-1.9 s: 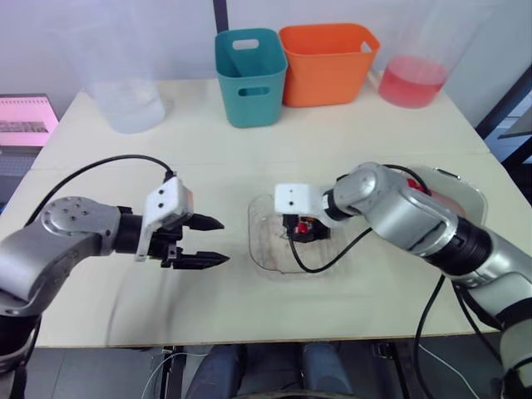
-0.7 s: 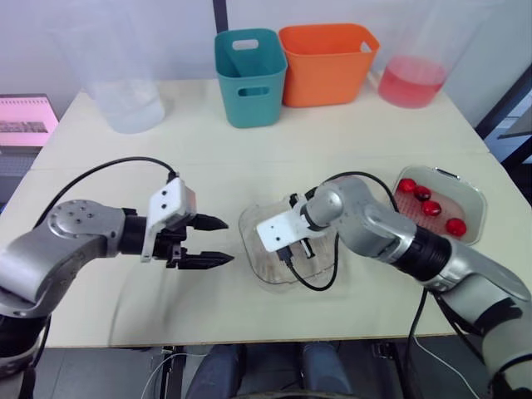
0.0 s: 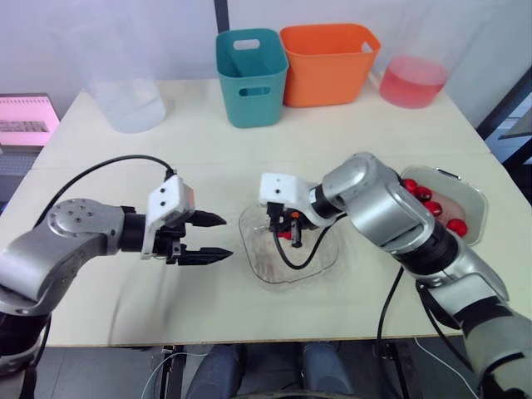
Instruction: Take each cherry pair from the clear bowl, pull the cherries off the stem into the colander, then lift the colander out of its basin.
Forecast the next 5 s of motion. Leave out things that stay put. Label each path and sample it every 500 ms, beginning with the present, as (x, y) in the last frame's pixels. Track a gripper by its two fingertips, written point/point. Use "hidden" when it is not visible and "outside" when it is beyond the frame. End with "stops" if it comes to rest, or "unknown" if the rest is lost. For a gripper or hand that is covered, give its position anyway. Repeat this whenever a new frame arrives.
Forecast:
red cherry: (278, 231) (273, 240) (270, 243) (270, 243) (270, 241) (279, 220) (293, 158) (293, 156) (292, 154) (286, 162) (281, 170)
red cherry: (288, 234) (270, 256) (265, 257) (265, 257) (265, 256) (268, 235) (273, 171) (272, 168) (271, 165) (266, 169) (261, 173)
green cherry stem: (264, 229) (256, 247) (253, 246) (253, 246) (254, 244) (262, 216) (273, 148) (272, 148) (271, 147) (269, 152) (266, 157)
left gripper: (227, 222)/(234, 253) (230, 224)/(236, 254) (222, 232)/(224, 263) (215, 233)/(218, 265) (213, 231)/(216, 263) (220, 204)/(226, 233) (251, 125)/(262, 146) (265, 131)/(272, 143) (279, 136)/(282, 140) (278, 143)/(279, 146) (276, 150)/(277, 153)
right gripper: (270, 219)/(271, 230) (266, 207)/(266, 223) (280, 218)/(282, 238) (272, 229)/(274, 247) (269, 233)/(271, 248) (279, 213)/(280, 225) (294, 152)/(292, 164) (294, 150)/(291, 162) (293, 148)/(291, 160) (287, 155)/(282, 169) (280, 162)/(274, 178)

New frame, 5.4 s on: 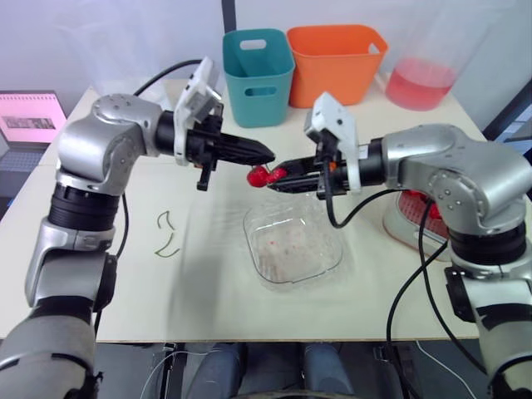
red cherry: (277, 176) (285, 182) (311, 188) (381, 196) (412, 211) hidden hidden hidden hidden (425, 228) hidden
red cherry: (258, 176) (263, 178) (262, 171) (259, 182) (257, 190) (259, 187) (262, 185) (264, 186) (270, 200) (363, 198) hidden
green cherry stem: (264, 161) (269, 164) (270, 158) (268, 170) (267, 178) (269, 175) (272, 172) (272, 170) (273, 166) (271, 172) (244, 185)
left gripper: (274, 155)/(275, 159) (279, 158)/(280, 161) (277, 149)/(278, 152) (274, 162)/(275, 165) (272, 170)/(273, 174) (274, 167)/(275, 170) (277, 163)/(279, 167) (278, 162)/(280, 166) (279, 156)/(280, 159) (277, 161)/(278, 164) (250, 175)/(250, 179)
right gripper: (274, 167)/(267, 185) (281, 173)/(274, 191) (309, 179)/(301, 196) (379, 188)/(370, 202) (421, 175)/(402, 194) (375, 165)/(352, 190) (292, 168)/(273, 196) (260, 176)/(247, 196) (268, 193)/(257, 208) (360, 191)/(347, 204) (376, 189)/(364, 206)

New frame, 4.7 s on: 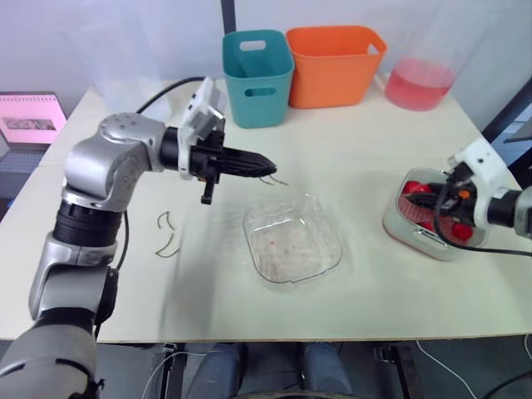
red cherry: (421, 191) hidden hidden hidden hidden (430, 194) (427, 193) (428, 193) (429, 194) stops
green cherry stem: (269, 177) (228, 191) (187, 205) (166, 227) (151, 252) (139, 269) stops
left gripper: (275, 167)/(276, 170) (233, 181)/(233, 184) (191, 194)/(191, 198) (182, 185)/(185, 193) (180, 170)/(189, 183) (176, 155)/(193, 174) (188, 155)/(205, 186) (220, 172)/(227, 217) (243, 188)/(248, 237) (267, 204)/(269, 257) (261, 200)/(264, 251)
right gripper: (419, 185)/(404, 196) (347, 192)/(337, 213) (275, 199)/(270, 230) (290, 178)/(281, 207) (326, 150)/(312, 174) (412, 141)/(386, 157) (495, 163)/(464, 182) (468, 189)/(450, 218) (450, 209)/(437, 230) (432, 230)/(424, 242) (444, 224)/(436, 238)

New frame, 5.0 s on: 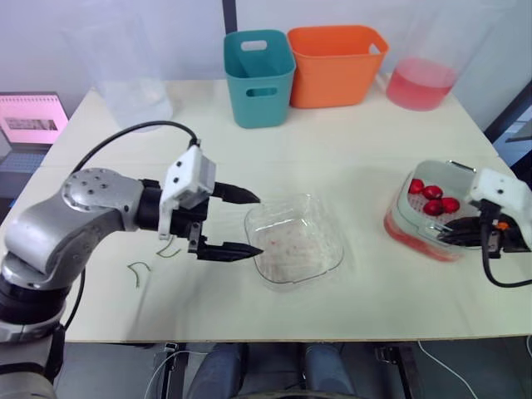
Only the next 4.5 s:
red cherry: (432, 193) (437, 185) (441, 178) (444, 173) (445, 172) (431, 168) (358, 155) (328, 158) (327, 163) (327, 163)
pale green colander: (445, 204) (450, 196) (453, 190) (456, 185) (457, 183) (442, 179) (366, 162) (334, 164) (333, 170) (333, 170)
red cherry: (416, 186) (420, 178) (423, 172) (427, 167) (427, 165) (413, 162) (337, 151) (305, 157) (304, 165) (304, 165)
dark red cherry: (433, 208) (439, 200) (442, 194) (446, 189) (447, 188) (433, 184) (361, 169) (330, 171) (329, 176) (329, 176)
red cherry: (450, 205) (455, 197) (459, 191) (462, 186) (463, 185) (449, 181) (373, 165) (341, 166) (340, 171) (340, 171)
red cherry: hidden hidden hidden hidden hidden hidden (351, 169) (350, 176) (350, 181) (350, 181)
left gripper: (261, 200)/(264, 251) (257, 194)/(261, 241) (254, 191)/(257, 237) (253, 188)/(256, 233) (253, 183)/(257, 228) (250, 178)/(254, 222) (235, 170)/(242, 212) (226, 169)/(234, 209) (200, 157)/(213, 194) (162, 172)/(182, 197)
right gripper: (444, 224)/(436, 238) (451, 218)/(443, 230) (456, 213)/(449, 226) (461, 208)/(454, 222) (461, 207)/(453, 220) (446, 202)/(438, 215) (368, 183)/(364, 196) (335, 177)/(334, 197) (365, 144)/(354, 172) (453, 156)/(427, 174)

